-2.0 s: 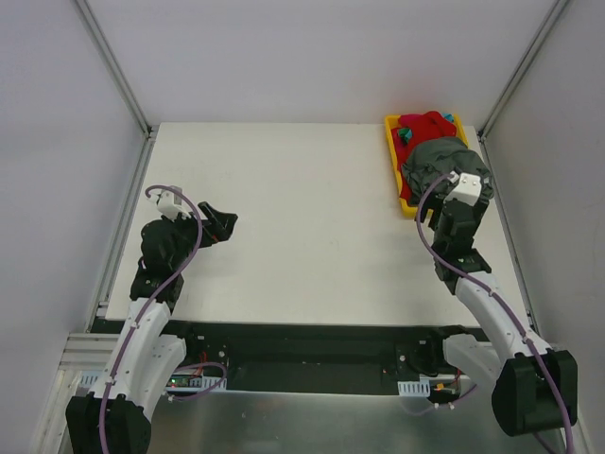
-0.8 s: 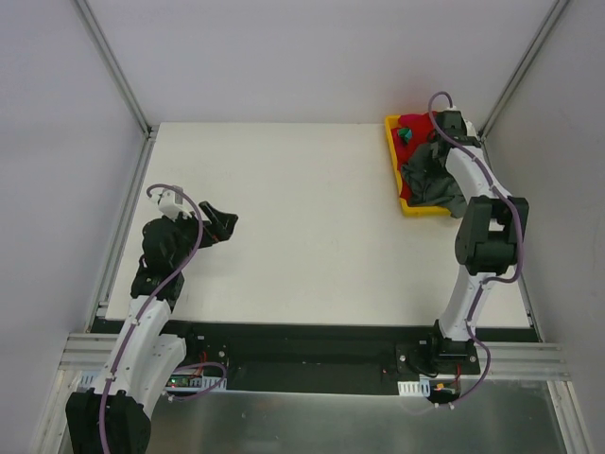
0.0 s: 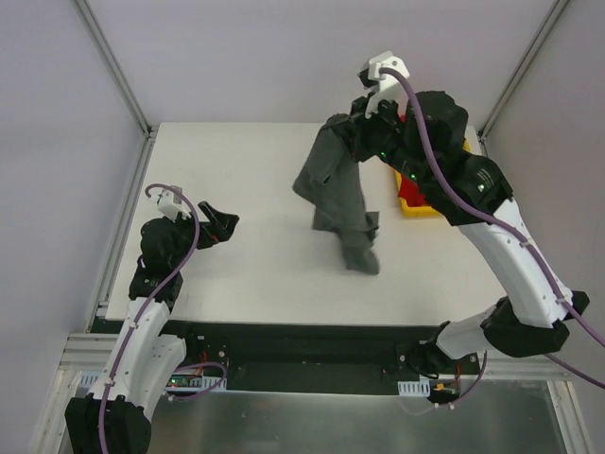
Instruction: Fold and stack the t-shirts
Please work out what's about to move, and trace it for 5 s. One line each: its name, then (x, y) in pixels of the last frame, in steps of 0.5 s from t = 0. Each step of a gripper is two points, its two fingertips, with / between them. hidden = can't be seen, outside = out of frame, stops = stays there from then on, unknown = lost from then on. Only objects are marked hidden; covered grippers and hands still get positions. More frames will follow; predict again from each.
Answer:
dark grey t-shirt: (337, 187) (299, 229) (313, 239) (317, 240) (317, 240) (316, 240) (316, 241) (288, 247) (277, 250) (268, 250) (295, 212)
robot's left gripper: (212, 221)/(236, 215) (202, 224)/(226, 213) (216, 241)/(238, 225) (259, 223)/(282, 213) (268, 229)/(285, 223) (279, 223)/(281, 222) (274, 220)/(274, 220) (240, 230)/(240, 230) (232, 234)/(232, 234) (225, 233)/(225, 233) (195, 179)/(195, 179)
robot's right gripper: (337, 122)/(337, 122) (353, 166)/(353, 166) (392, 218)/(428, 219) (402, 240)/(436, 243) (403, 239)/(436, 243) (402, 239)/(435, 243) (399, 241)/(431, 245) (387, 244)/(418, 247) (343, 255)/(363, 247) (361, 252)/(361, 252) (418, 186)/(418, 186)

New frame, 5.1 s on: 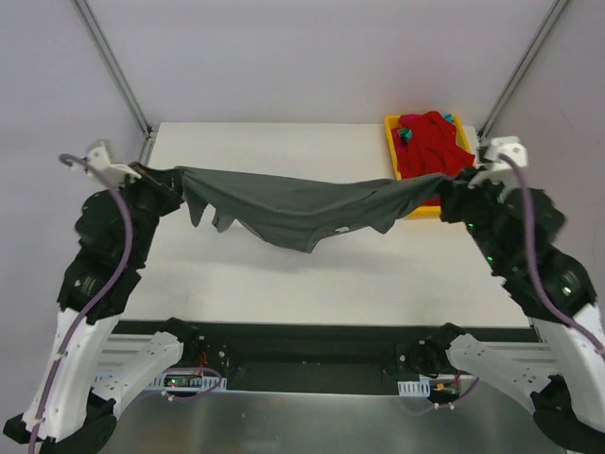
dark grey t-shirt: (302, 203) (274, 238) (279, 233) (290, 233) (300, 233) (308, 245) (326, 267) stops
robot's left gripper: (181, 167)/(181, 167) (160, 145)/(160, 145) (212, 187)/(237, 177) (200, 198)/(229, 184) (192, 239)/(220, 221) (194, 244)/(221, 225) (205, 269)/(230, 250) (208, 282)/(232, 261) (210, 283)/(234, 262) (219, 289)/(241, 272) (237, 285)/(237, 284)
robot's right gripper: (437, 177)/(437, 177) (460, 186)/(460, 186) (412, 222)/(416, 222) (384, 210)/(416, 208) (280, 270)/(305, 258) (320, 286)/(347, 279) (325, 270)/(357, 263) (266, 313)/(290, 291) (275, 301)/(281, 296) (293, 283)/(293, 283) (326, 262)/(326, 262)

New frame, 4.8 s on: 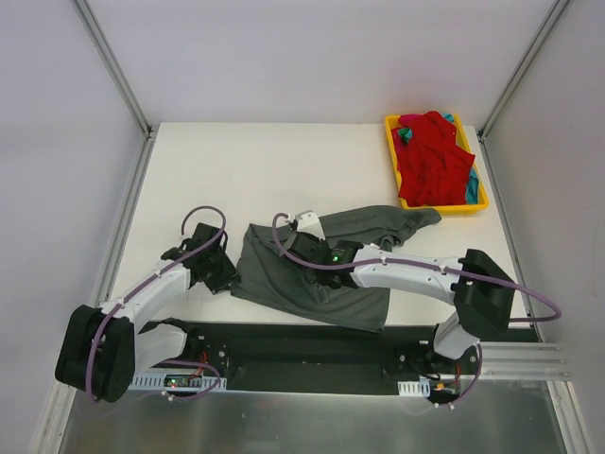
dark grey t-shirt: (327, 267) (327, 267) (305, 214) (314, 190) (302, 199) (280, 256) (265, 261) (264, 262) (270, 258) (288, 238) (288, 233)
robot's left gripper: (232, 286)/(240, 281) (233, 274)/(233, 274) (204, 162)/(204, 162) (135, 114)/(135, 114) (141, 81)/(141, 81) (199, 171)/(227, 161) (191, 179)/(221, 167) (189, 239)/(217, 223) (202, 234)/(228, 219) (219, 201)/(243, 186) (223, 185)/(247, 171)
robot's right gripper: (315, 266)/(315, 266) (349, 240)/(349, 240) (412, 163)/(412, 163) (469, 126)/(469, 126) (470, 106)/(470, 106) (349, 159)/(360, 151) (333, 172)/(363, 163) (306, 241)/(333, 234) (321, 231)/(349, 227) (335, 199)/(361, 200) (336, 195)/(362, 196)

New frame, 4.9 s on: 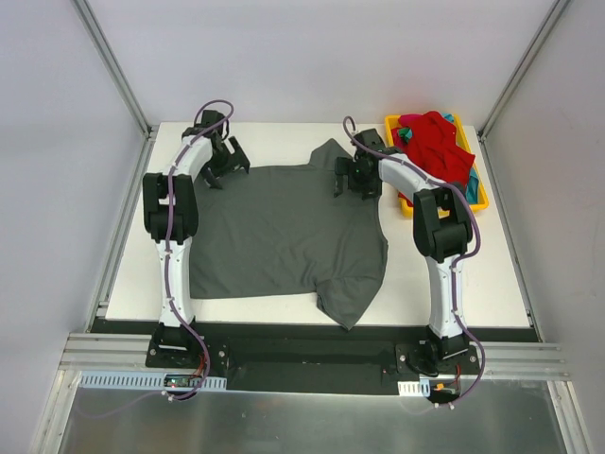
dark grey t-shirt: (288, 233) (288, 233) (288, 233) (288, 233) (288, 233) (288, 233) (288, 233) (290, 236) (290, 237) (291, 226) (288, 219)
robot's left gripper: (224, 185)/(247, 171) (202, 186)/(229, 170) (180, 294)/(201, 270) (186, 302)/(194, 289) (186, 294)/(191, 286) (188, 284)/(188, 284) (188, 282)/(188, 282) (185, 285)/(185, 285) (185, 283)/(185, 283) (186, 258)/(186, 258) (187, 237)/(187, 237)
robot's right gripper: (336, 194)/(362, 196) (339, 194)/(368, 190) (345, 253)/(374, 245) (346, 253)/(375, 245) (348, 263)/(376, 254) (330, 314)/(352, 291) (332, 322)/(344, 308) (346, 318)/(346, 318) (344, 312)/(344, 312) (349, 258)/(349, 258) (351, 231)/(351, 231)

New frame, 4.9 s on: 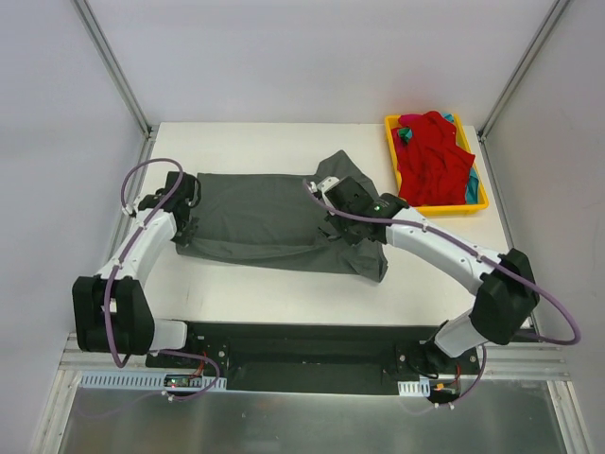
robot's left gripper: (187, 240)/(187, 240) (189, 228)/(189, 228) (173, 233)/(187, 207) (180, 231)/(200, 205) (187, 245)/(207, 224) (187, 238)/(199, 226) (190, 230)/(190, 230) (187, 211)/(190, 207) (173, 214)/(195, 193) (195, 233)/(217, 212) (188, 256)/(209, 236)
robot's right gripper: (350, 234)/(350, 234) (352, 222)/(352, 222) (343, 196)/(364, 180) (335, 227)/(364, 218) (333, 259)/(360, 252) (335, 261)/(362, 253) (338, 260)/(365, 253) (339, 260)/(366, 253) (341, 262)/(368, 254) (325, 222)/(352, 219) (336, 215)/(362, 218)

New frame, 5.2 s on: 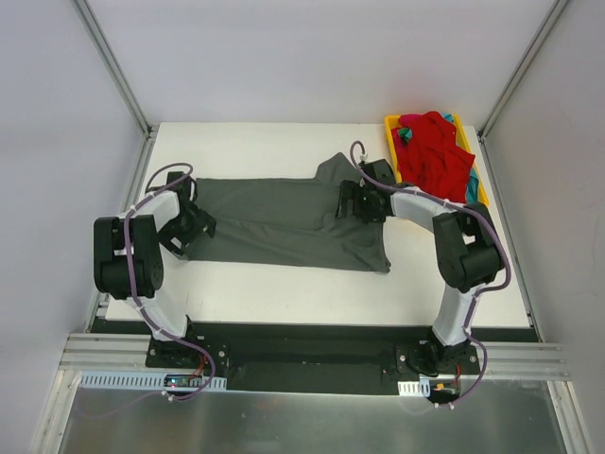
dark grey t-shirt: (287, 219) (289, 239) (289, 251) (289, 251) (289, 251) (289, 251) (289, 252) (289, 253) (288, 258) (287, 260) (286, 264)
robot's left gripper: (187, 261)/(208, 240) (184, 288)/(205, 264) (176, 264)/(195, 237) (179, 202)/(200, 182) (186, 210)/(203, 199) (196, 205)/(196, 205) (196, 209)/(196, 209) (193, 214)/(193, 214) (188, 223)/(188, 223) (183, 214)/(183, 214) (183, 230)/(183, 230)
robot's right gripper: (338, 216)/(364, 219) (343, 243)/(370, 246) (344, 229)/(373, 229) (333, 174)/(361, 175) (325, 173)/(350, 173) (330, 179)/(347, 179) (340, 182)/(340, 182) (341, 186)/(341, 186) (349, 211)/(349, 211) (351, 221)/(351, 221) (355, 237)/(355, 237)

